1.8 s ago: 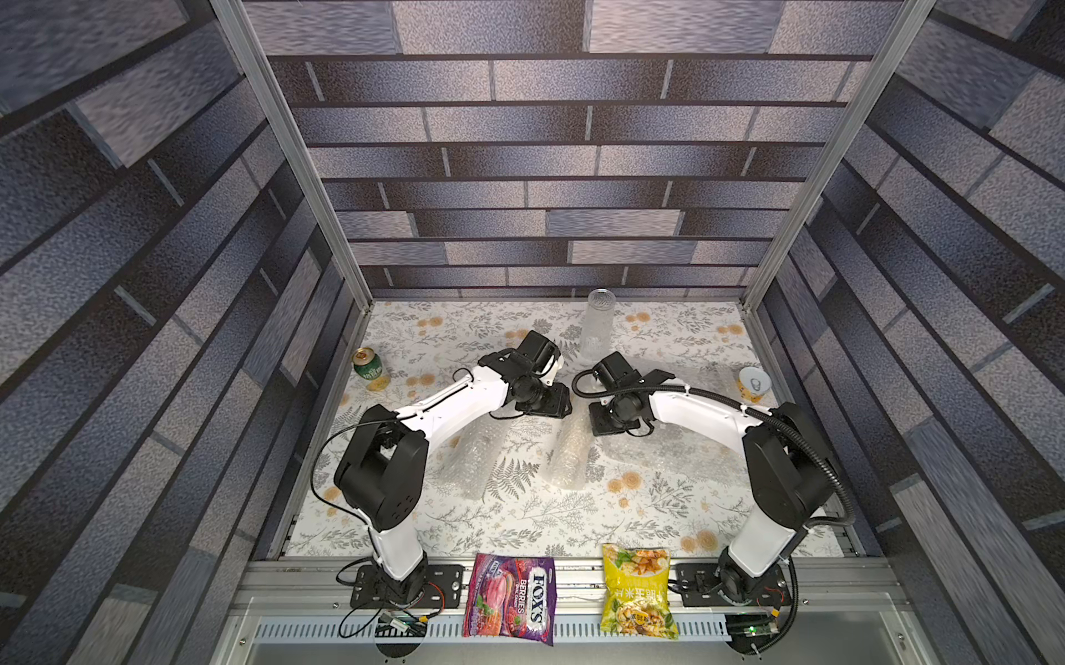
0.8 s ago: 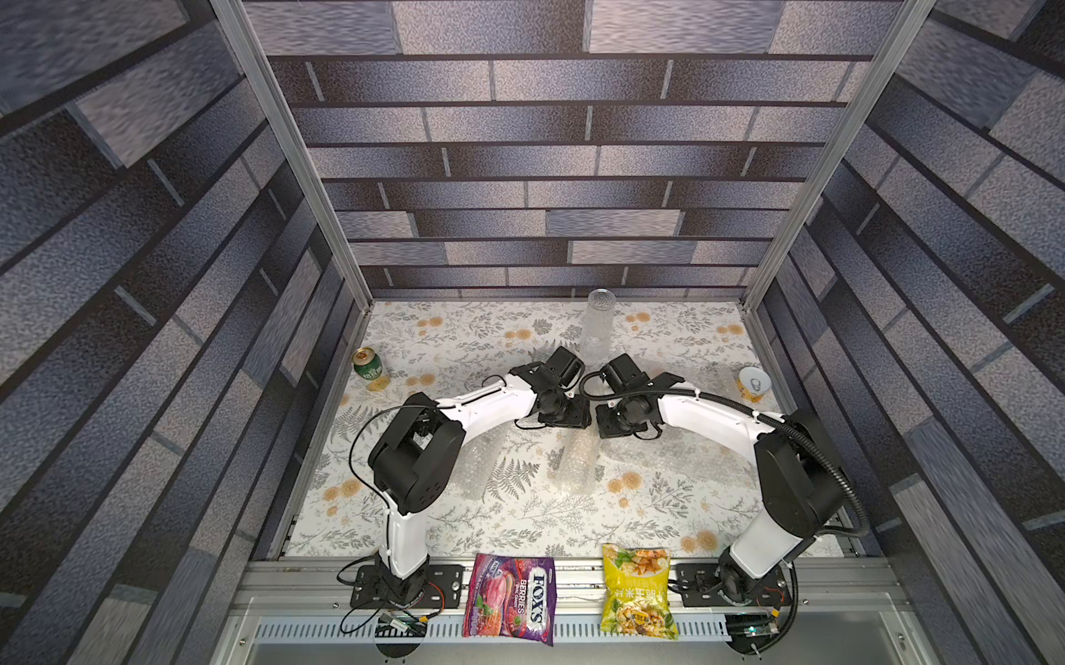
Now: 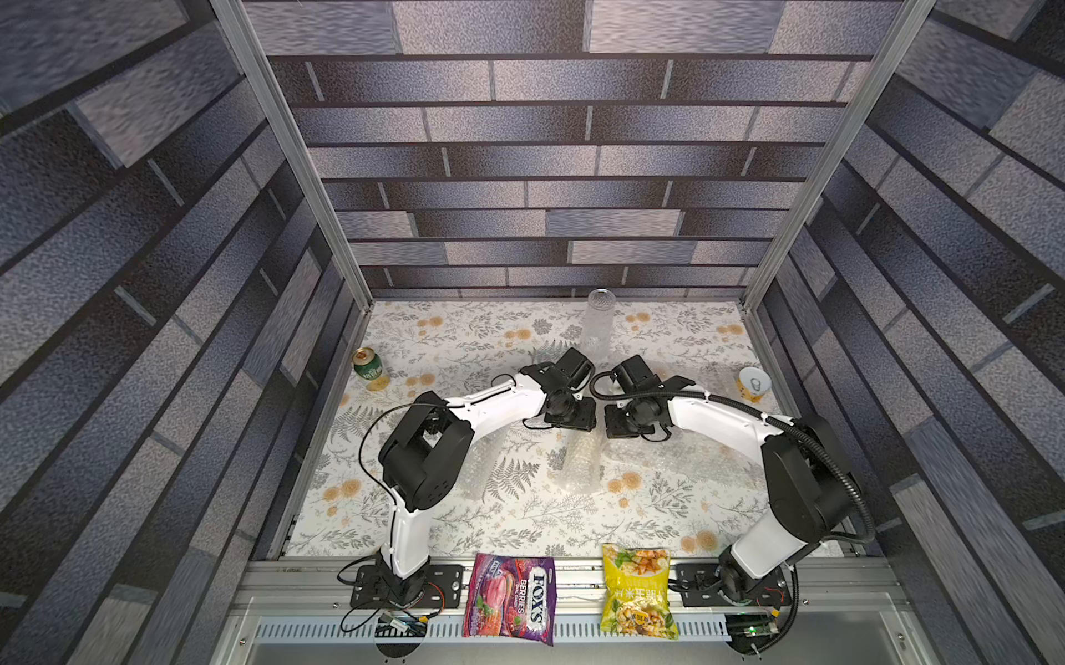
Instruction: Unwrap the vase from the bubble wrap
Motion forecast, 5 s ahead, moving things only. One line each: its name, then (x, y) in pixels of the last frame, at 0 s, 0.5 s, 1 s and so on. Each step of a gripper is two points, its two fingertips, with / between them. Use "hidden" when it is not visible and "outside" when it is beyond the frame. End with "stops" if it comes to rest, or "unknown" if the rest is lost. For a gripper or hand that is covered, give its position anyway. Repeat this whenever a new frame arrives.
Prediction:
robot's right gripper: (611, 430)/(612, 430) (614, 431)/(614, 431) (613, 429)/(614, 429) (607, 400)/(614, 401) (607, 403)/(613, 404) (605, 405)/(610, 406) (609, 406)/(613, 406) (618, 410)/(618, 410) (619, 413)/(624, 414) (608, 432)/(617, 433) (605, 435)/(613, 437)

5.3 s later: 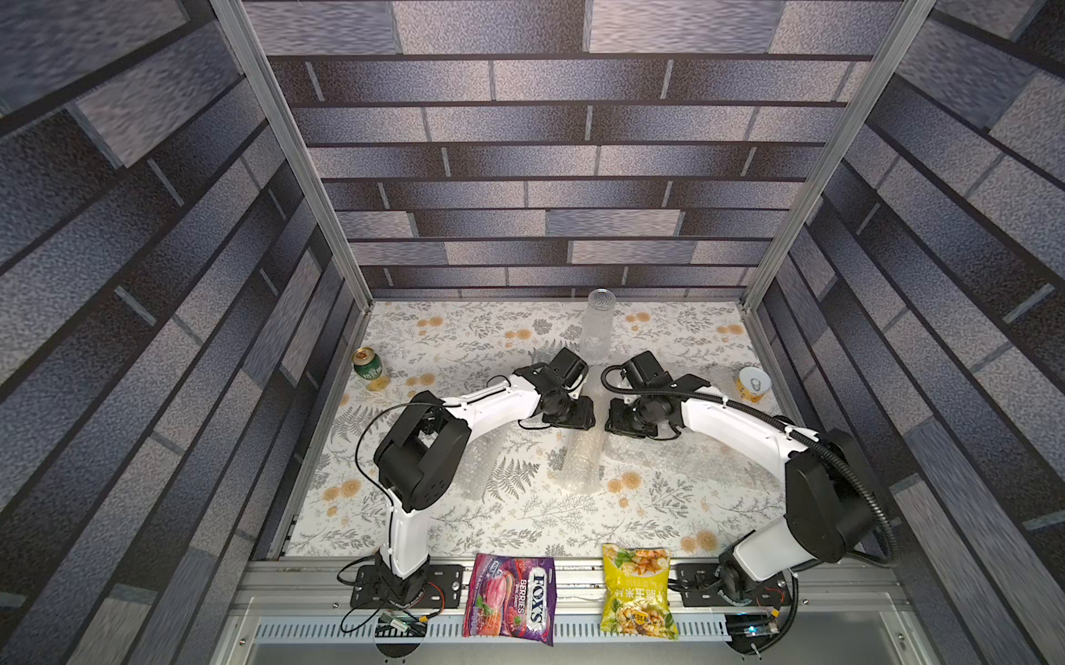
white ribbed vase: (586, 442) (585, 442) (584, 442) (586, 442) (592, 442) (597, 441) (603, 440) (614, 435) stops
bubble wrap sheet: (586, 434) (585, 434) (584, 434) (586, 434) (592, 434) (597, 433) (603, 432) (613, 429) stops
robot's left gripper: (575, 421)/(592, 423) (575, 421)/(592, 423) (575, 421)/(593, 423) (575, 421)/(593, 423) (575, 421)/(593, 422) (579, 421)/(596, 422) (587, 420)/(603, 420) (579, 421)/(594, 420) (570, 424)/(588, 424) (599, 415)/(617, 417) (608, 418)/(626, 420)
robot's right gripper: (605, 429)/(614, 430) (598, 422)/(607, 423) (599, 430)/(608, 432) (607, 439)/(607, 439) (616, 435)/(617, 435) (621, 436)/(621, 436) (627, 437)/(628, 437) stops

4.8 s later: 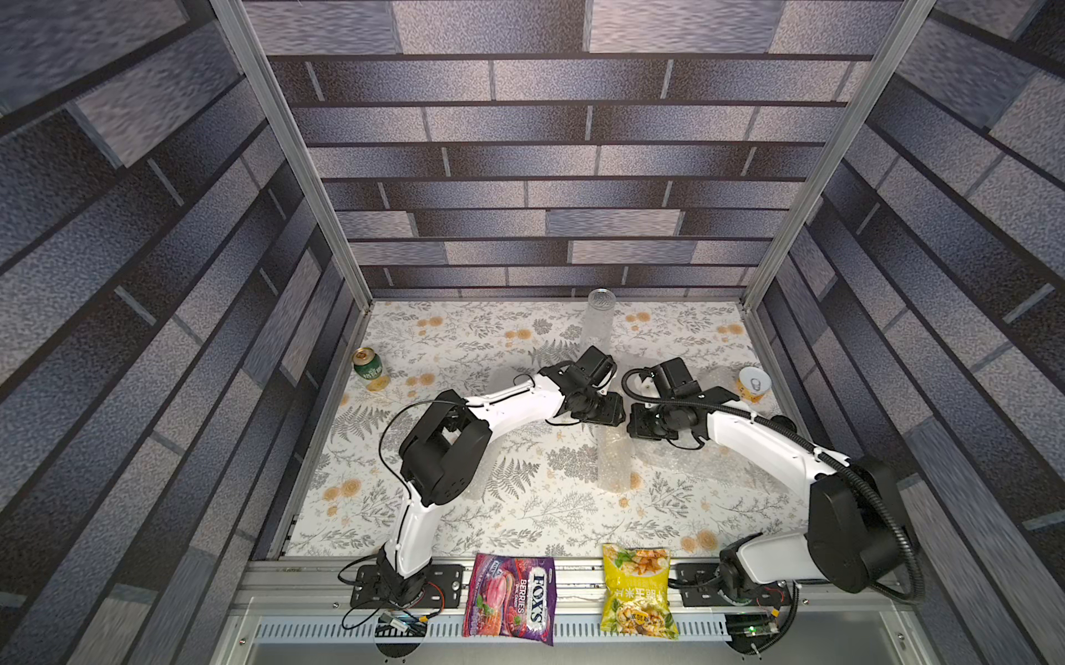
white ribbed vase: (614, 436) (618, 437) (621, 437) (622, 436) (620, 434) (612, 431) (603, 428) (598, 427) (595, 426) (607, 423) (613, 424)
bubble wrap sheet: (614, 429) (618, 430) (621, 431) (623, 429) (623, 428) (624, 427) (625, 426) (629, 426) (634, 426) (649, 423) (662, 421)
robot's left gripper: (606, 416)/(625, 418) (607, 421)/(625, 424) (609, 421)/(626, 424) (609, 421)/(626, 423) (607, 420)/(624, 422) (582, 424)/(599, 426) (568, 430)/(586, 432) (563, 401)/(584, 403) (570, 405)/(590, 407) (570, 407)/(590, 409) (587, 409)/(607, 411)
robot's right gripper: (627, 430)/(627, 430) (631, 427)/(631, 427) (640, 426)/(640, 426) (646, 426)/(647, 426) (649, 426)/(650, 426) (649, 411)/(650, 411) (665, 411)/(665, 411) (677, 411)/(677, 411) (694, 411)/(695, 411) (720, 405)/(721, 405) (737, 400)/(738, 400)

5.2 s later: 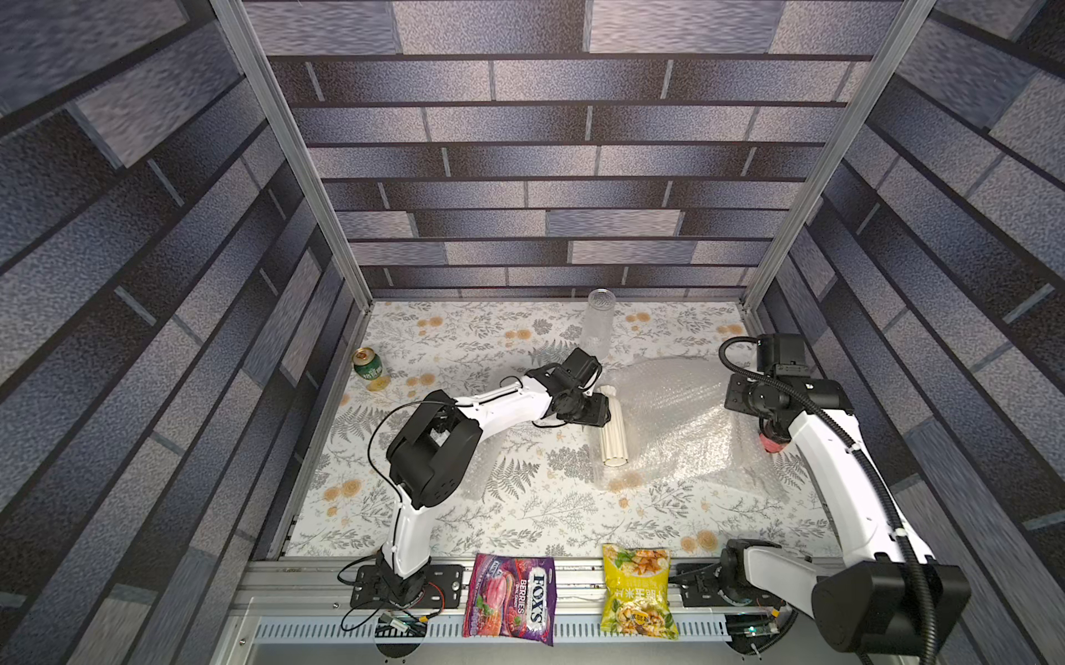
white ribbed vase: (612, 426) (612, 426) (612, 426) (612, 426) (612, 426) (612, 426) (613, 425) (615, 424) (616, 420) (608, 408) (595, 388)
robot's left gripper: (589, 414)/(609, 416) (559, 411)/(579, 411) (511, 383)/(540, 380) (483, 385)/(516, 379) (476, 391)/(508, 383) (475, 392)/(506, 384) (476, 392)/(507, 383) (477, 393)/(507, 385) (479, 395)/(510, 387) stops
robot's right gripper: (743, 397)/(744, 397) (742, 378)/(764, 384) (684, 370)/(707, 376) (613, 385)/(635, 386) (601, 389)/(624, 389) (597, 395)/(620, 395) (598, 395)/(616, 395) (599, 389)/(618, 389) (606, 384)/(626, 384) (603, 379)/(623, 377) (593, 376)/(613, 372)

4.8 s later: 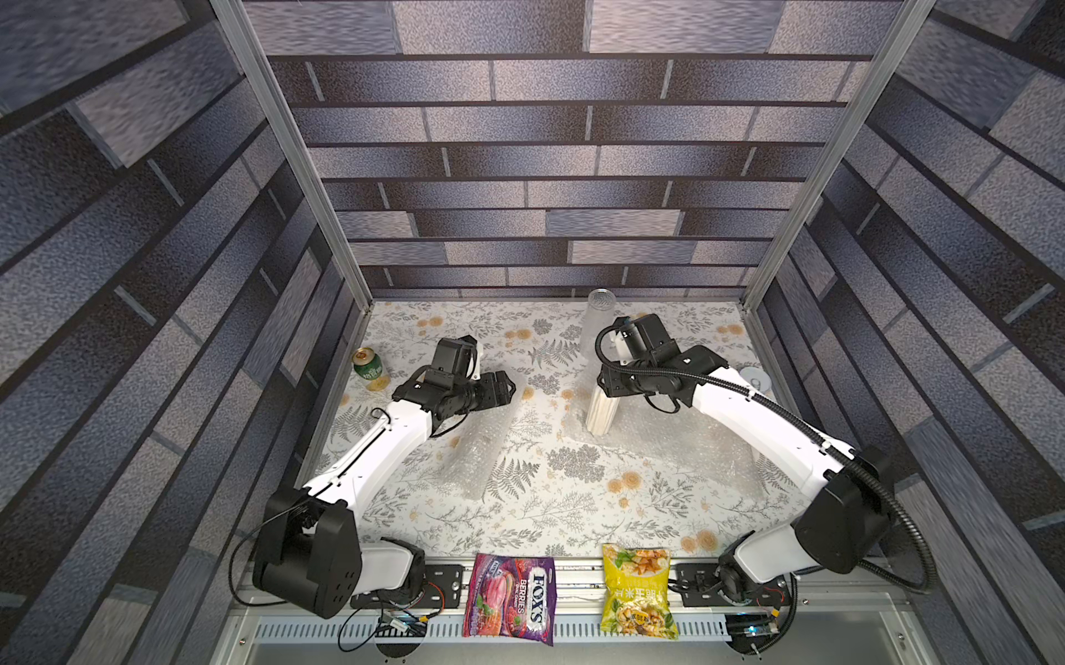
white ribbed vase: (604, 401) (576, 362) (564, 350) (553, 337) stops
robot's left gripper: (485, 396)/(515, 388) (480, 394)/(510, 386) (471, 391)/(500, 381) (469, 392)/(498, 382) stops
robot's right gripper: (599, 381)/(619, 378) (570, 341)/(590, 335) (536, 316)/(554, 307) (542, 316)/(559, 309) (544, 317)/(561, 310) (544, 313)/(561, 307) (548, 314)/(565, 310) (550, 320)/(567, 316) (550, 319)/(566, 315) (545, 319)/(566, 313) (546, 307)/(567, 300)

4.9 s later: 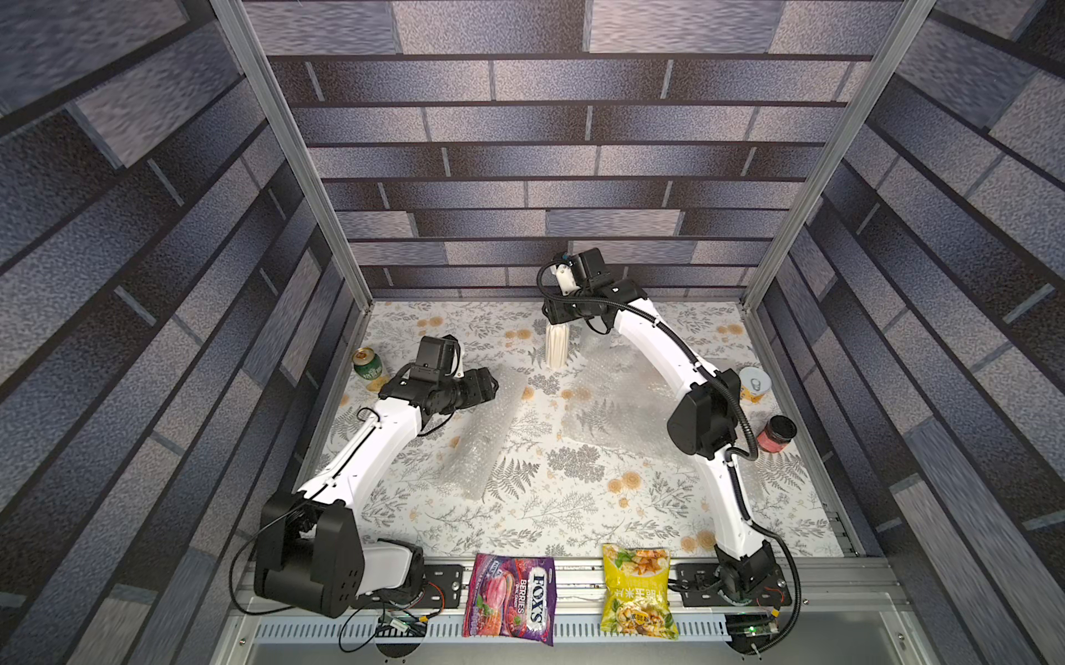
clear bubble-wrapped bundle: (484, 434) (484, 434) (492, 435) (503, 438) (505, 440) (507, 441) (508, 441) (508, 441) (508, 441) (518, 442) (531, 443)
robot's left gripper: (469, 396)/(497, 386) (454, 416)/(470, 409) (468, 425)/(484, 419) (488, 429)/(505, 423) (491, 430)/(508, 425) (494, 431)/(511, 426) (494, 431)/(511, 426) (494, 431)/(511, 426) (494, 432)/(513, 427) (507, 433)/(525, 429) (530, 431)/(549, 429)
robot's right gripper: (544, 309)/(566, 303) (552, 315)/(573, 307) (570, 422)/(589, 418) (539, 437)/(553, 436) (519, 439)/(531, 438) (517, 437)/(529, 436) (519, 439)/(532, 437) (528, 445)/(540, 443) (528, 444)/(531, 443) (538, 440)/(538, 440) (557, 442)/(557, 442)

